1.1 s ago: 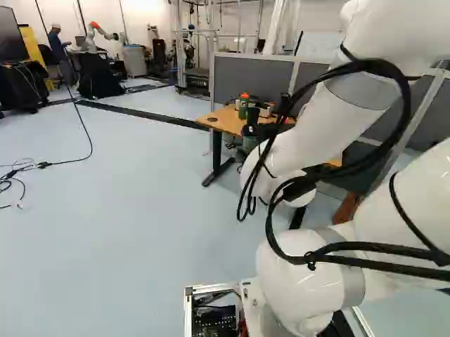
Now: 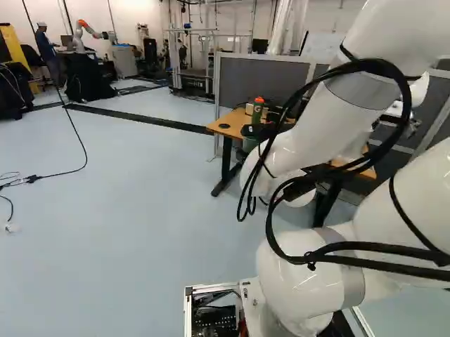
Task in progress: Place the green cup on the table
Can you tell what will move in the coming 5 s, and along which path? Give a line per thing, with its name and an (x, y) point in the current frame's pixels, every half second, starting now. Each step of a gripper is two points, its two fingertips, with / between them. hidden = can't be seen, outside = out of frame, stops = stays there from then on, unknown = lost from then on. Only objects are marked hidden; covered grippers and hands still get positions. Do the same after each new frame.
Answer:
robot gripper: (243, 143)/(264, 145) (243, 143)/(264, 145) (243, 141)/(264, 143) (243, 136)/(263, 139) (248, 130)/(266, 133) (253, 126)/(271, 129) (256, 126)/(273, 129) (258, 126)/(275, 129) (259, 129)/(276, 132) (259, 134)/(276, 137) (258, 138)/(277, 141)

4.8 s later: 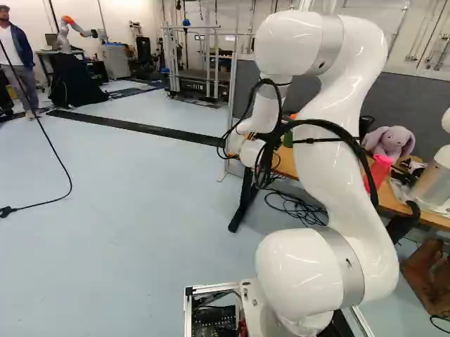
robot gripper: (259, 137)/(276, 140) (257, 139)/(279, 143) (255, 138)/(280, 142) (255, 136)/(281, 140) (255, 137)/(283, 141) (256, 139)/(285, 144) (256, 143)/(288, 148) (257, 145)/(289, 150) (255, 145)/(288, 150) (252, 144)/(284, 149) (246, 143)/(278, 148)

